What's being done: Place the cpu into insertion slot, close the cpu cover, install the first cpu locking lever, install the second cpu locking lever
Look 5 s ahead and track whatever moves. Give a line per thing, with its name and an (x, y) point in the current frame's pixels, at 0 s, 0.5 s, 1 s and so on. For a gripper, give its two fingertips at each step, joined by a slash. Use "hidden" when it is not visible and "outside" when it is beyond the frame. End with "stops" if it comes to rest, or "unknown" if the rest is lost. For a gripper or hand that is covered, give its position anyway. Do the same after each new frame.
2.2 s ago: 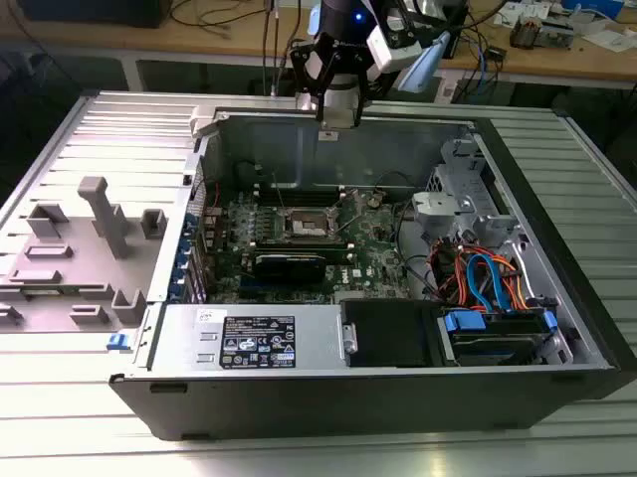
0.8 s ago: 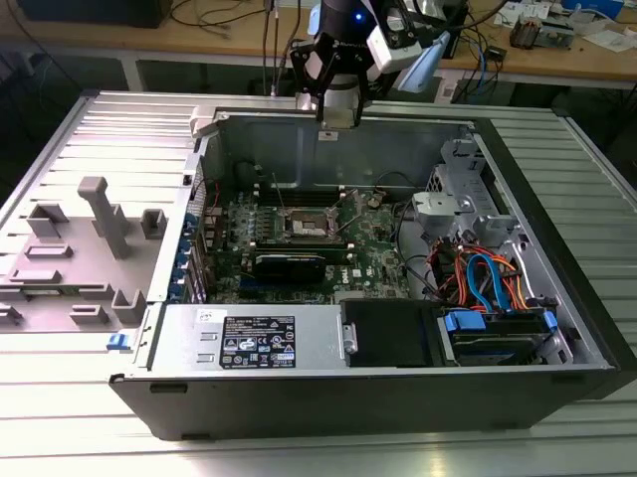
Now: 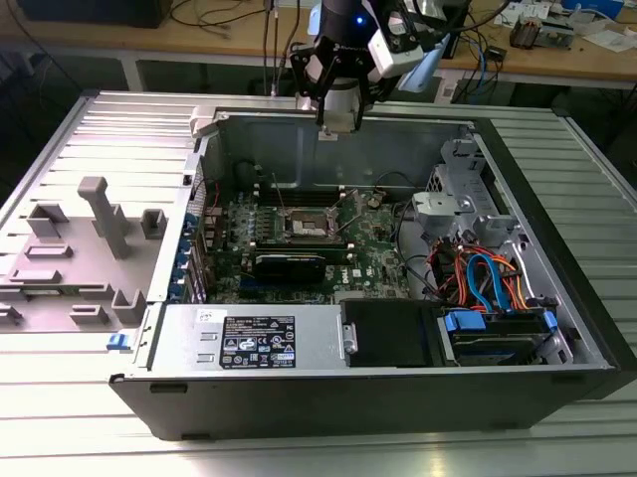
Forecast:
gripper: (354, 124)/(322, 122) (354, 124)/(322, 122) (354, 124)/(322, 122) (354, 125)/(322, 123) (355, 130)/(322, 127) (355, 132)/(322, 129) (356, 134)/(323, 130) (356, 137)/(323, 132) stops

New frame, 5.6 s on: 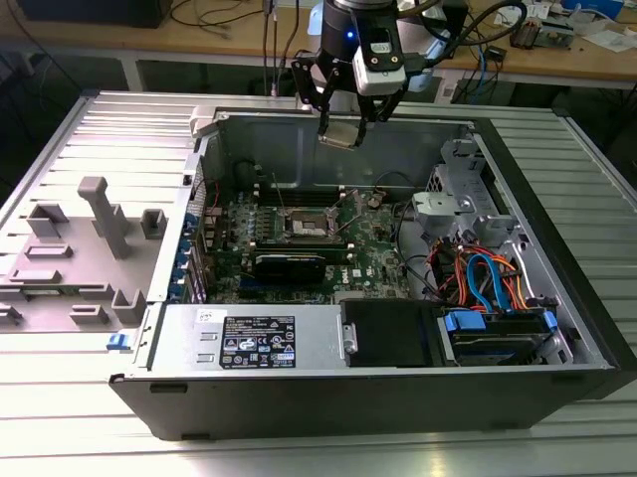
silver CPU chip: (340, 135) (341, 136) (341, 137) (341, 138) (341, 139) (341, 140) (341, 140) (341, 141) (341, 143) (341, 147) (339, 151)
gripper: (357, 140)/(326, 132) (357, 140)/(326, 132) (357, 141)/(326, 132) (358, 143)/(327, 133) (358, 145)/(329, 134) (358, 147)/(330, 134) (358, 147)/(330, 134) (358, 147)/(330, 135) (357, 150)/(329, 137) (355, 154)/(330, 140) (352, 160)/(329, 144)

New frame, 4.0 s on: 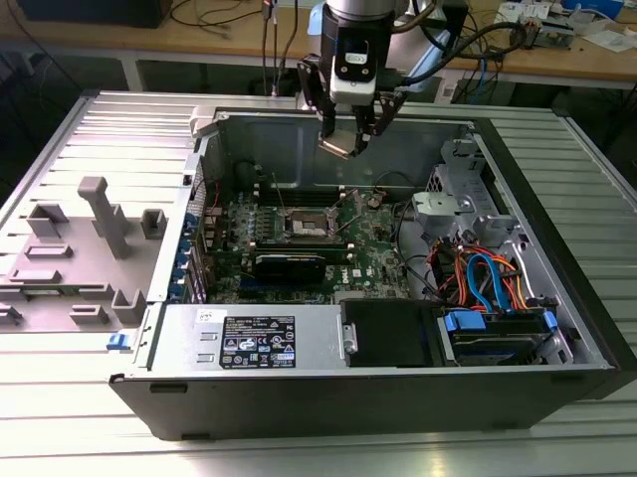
silver CPU chip: (341, 143) (341, 147) (339, 151) (338, 156) stops
gripper: (357, 150)/(329, 137) (355, 154)/(330, 140) (352, 160)/(329, 144) (351, 166)/(329, 149) (351, 168)/(329, 151) stops

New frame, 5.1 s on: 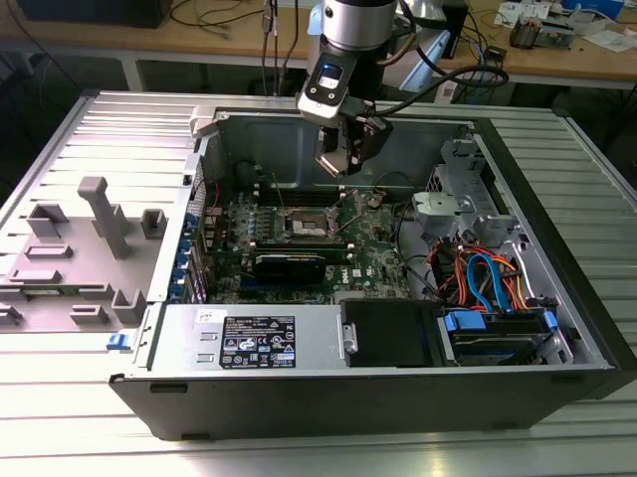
gripper: (350, 171)/(331, 153) (349, 172)/(330, 154) (348, 173)/(329, 155) (346, 177)/(330, 158) (344, 182)/(330, 162) stops

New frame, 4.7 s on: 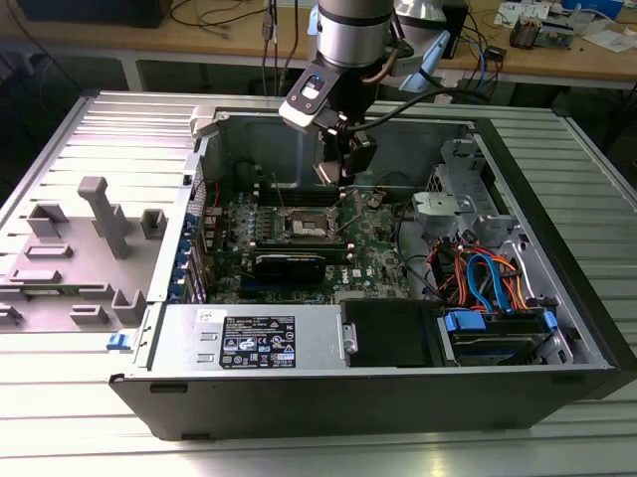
silver CPU chip: (334, 171) (334, 171) (334, 171) (333, 173) (332, 174) (331, 175) (330, 177) (328, 178) (327, 180) stops
gripper: (343, 183)/(331, 163) (343, 183)/(331, 163) (343, 184)/(331, 163) (341, 184)/(329, 164) (338, 186)/(327, 166) (338, 186)/(326, 166) (337, 187)/(326, 167) (335, 190)/(327, 169) (333, 192)/(326, 171) (331, 196)/(326, 175) (328, 200)/(325, 178)

